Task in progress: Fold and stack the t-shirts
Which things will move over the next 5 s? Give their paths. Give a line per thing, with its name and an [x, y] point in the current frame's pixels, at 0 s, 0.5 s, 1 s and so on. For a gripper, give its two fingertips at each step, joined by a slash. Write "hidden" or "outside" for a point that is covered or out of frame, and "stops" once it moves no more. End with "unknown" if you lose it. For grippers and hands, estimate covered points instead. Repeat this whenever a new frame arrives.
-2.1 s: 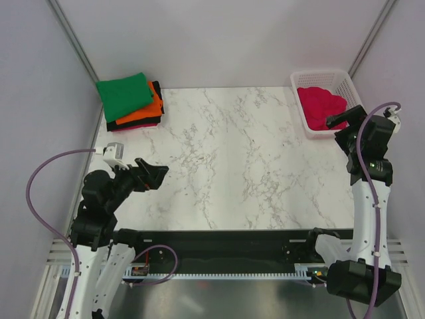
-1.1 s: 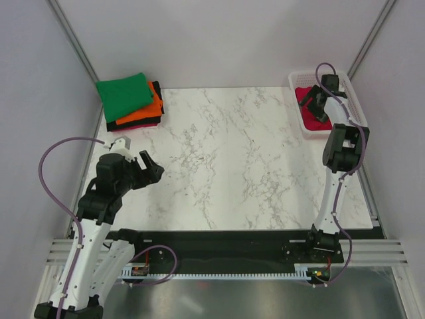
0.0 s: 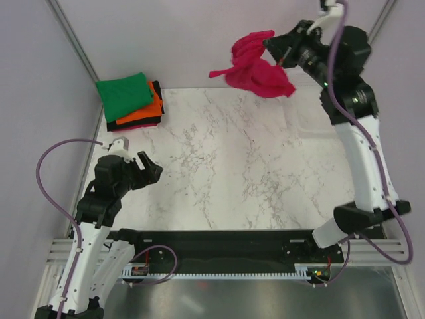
red t-shirt: [256, 68] [192, 134] [169, 178] [168, 178] [181, 178] [189, 176] [195, 175] [203, 176] [218, 179] stops
robot's left gripper: [143, 173]/[161, 168] [140, 173]/[159, 167] [141, 173]/[159, 167] [140, 173]/[158, 167] [139, 173]/[158, 167] [141, 173]/[158, 167] [147, 175]/[163, 169] [143, 176]/[160, 170] [178, 177]/[190, 176] [194, 177]/[203, 178] [197, 180]/[203, 181]
robot's right gripper: [266, 41]/[266, 41] [264, 155]/[284, 163] [253, 170]/[271, 175] [230, 202]/[242, 201] [265, 172]/[265, 172] [244, 147]/[265, 147] [186, 201]/[203, 200] [201, 201]/[215, 205] [241, 203]/[260, 205] [254, 203]/[275, 205] [256, 206]/[277, 208]

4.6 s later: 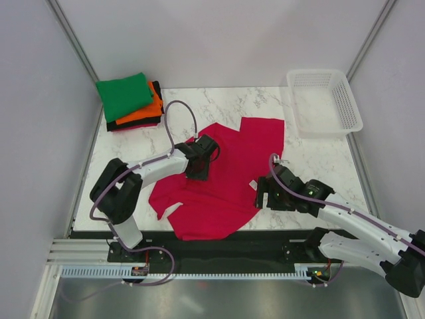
red t-shirt: [218, 179] [218, 179] [218, 179] [218, 179] [219, 179] [219, 179] [219, 179] [219, 177] [221, 152] [232, 156] [235, 171]
robot's left gripper: [195, 178]/[203, 179] [197, 180]/[203, 181] [200, 176]/[202, 176] [196, 166]/[196, 166] [172, 161]/[172, 161] [166, 173]/[166, 173] [167, 173]/[167, 173] [166, 168]/[166, 168] [143, 119]/[143, 119] [80, 125]/[80, 125] [127, 90]/[127, 90]
robot's right gripper: [255, 204]/[275, 206] [256, 207]/[277, 208] [257, 208]/[278, 209] [256, 192]/[278, 194] [265, 135]/[283, 140] [274, 121]/[289, 125] [279, 120]/[280, 121] [279, 125]/[279, 125] [303, 74]/[303, 74] [393, 94]/[393, 94] [338, 31]/[338, 31]

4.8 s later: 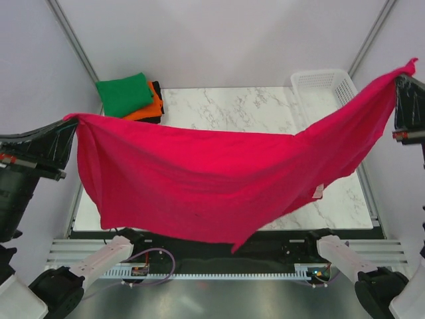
red t-shirt: [228, 171] [244, 169] [227, 168] [220, 167] [220, 167] [220, 167] [220, 166] [218, 162] stops
robot's left gripper: [78, 113]/[78, 113] [150, 105]/[150, 105] [138, 120]/[159, 117] [134, 167]/[153, 156] [137, 210]/[145, 192] [138, 209]/[139, 206] [138, 204]/[138, 204] [139, 202]/[139, 202] [140, 202]/[140, 202] [140, 202]/[140, 202] [140, 180]/[140, 180]
robot's right gripper: [402, 69]/[402, 69] [282, 68]/[282, 68] [261, 100]/[280, 104] [255, 140]/[275, 146] [272, 170]/[292, 179] [278, 179]/[298, 189] [264, 185]/[282, 193] [263, 164]/[284, 168] [289, 195]/[304, 203] [290, 198]/[290, 198] [290, 187]/[290, 187]

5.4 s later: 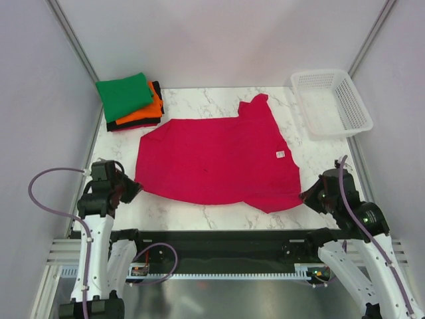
red t-shirt: [220, 160] [221, 165] [221, 159] [219, 154] [218, 154] [218, 154] [218, 154] [220, 142] [224, 150] [223, 176] [222, 179]
robot's left gripper: [141, 186]/[141, 186] [140, 193]/[140, 193] [142, 184]/[142, 184] [140, 176]/[140, 176] [127, 175]/[141, 161] [141, 205]/[151, 188] [141, 193]/[145, 184] [127, 142]/[127, 142] [136, 192]/[136, 192] [126, 203]/[133, 181] [119, 185]/[131, 166]
robot's right gripper: [300, 196]/[300, 196] [300, 196]/[300, 196] [285, 156]/[285, 156] [280, 135]/[280, 135] [281, 144]/[300, 152] [286, 178]/[302, 187] [289, 173]/[295, 177] [295, 124]/[295, 124] [300, 183]/[300, 183] [292, 181]/[309, 194] [286, 133]/[303, 144]

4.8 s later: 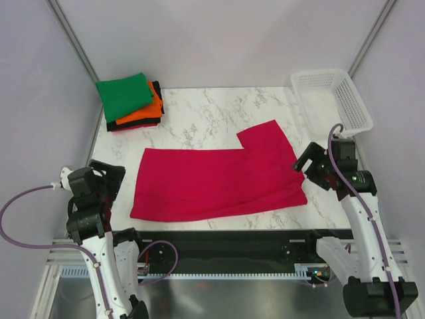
red t-shirt: [222, 179] [222, 179] [222, 179] [222, 179] [221, 181] [220, 182] [220, 182] [220, 182] [218, 185] [218, 191] [216, 193]
robot's left gripper: [113, 190]/[122, 168] [123, 183]/[137, 168] [123, 182]/[137, 167] [124, 180]/[137, 165] [136, 149]/[148, 140] [140, 154]/[147, 149] [144, 151]/[148, 148] [151, 148]/[151, 148] [143, 153]/[143, 153] [138, 170]/[138, 170] [134, 184]/[137, 179]
robot's right gripper: [292, 166]/[310, 177] [271, 109]/[287, 117] [269, 118]/[281, 121] [274, 124]/[274, 124] [265, 140]/[265, 140] [267, 143]/[267, 143] [268, 147]/[268, 147] [268, 147]/[268, 147] [281, 144]/[281, 144] [294, 170]/[294, 170] [299, 184]/[300, 184]

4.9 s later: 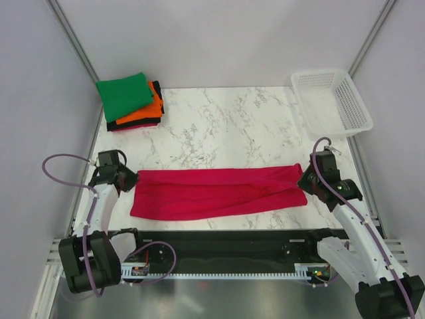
red t-shirt: [216, 193] [216, 193] [216, 193] [218, 174] [216, 173] [216, 173] [216, 173] [220, 172] stops
robot's left gripper: [136, 180]/[136, 180] [123, 190]/[133, 172] [152, 193]/[166, 181] [169, 193]/[181, 184] [209, 220]/[223, 212] [209, 200]/[224, 193] [193, 214]/[210, 207] [194, 216]/[209, 210] [185, 204]/[201, 198] [169, 194]/[188, 189] [147, 188]/[170, 184]
robot's right gripper: [299, 182]/[299, 182] [286, 177]/[302, 189] [265, 177]/[282, 186] [245, 125]/[261, 132] [217, 105]/[233, 110] [222, 99]/[240, 102] [224, 137]/[242, 137] [254, 141]/[274, 141] [249, 158]/[268, 161] [215, 200]/[234, 200] [201, 217]/[219, 215]

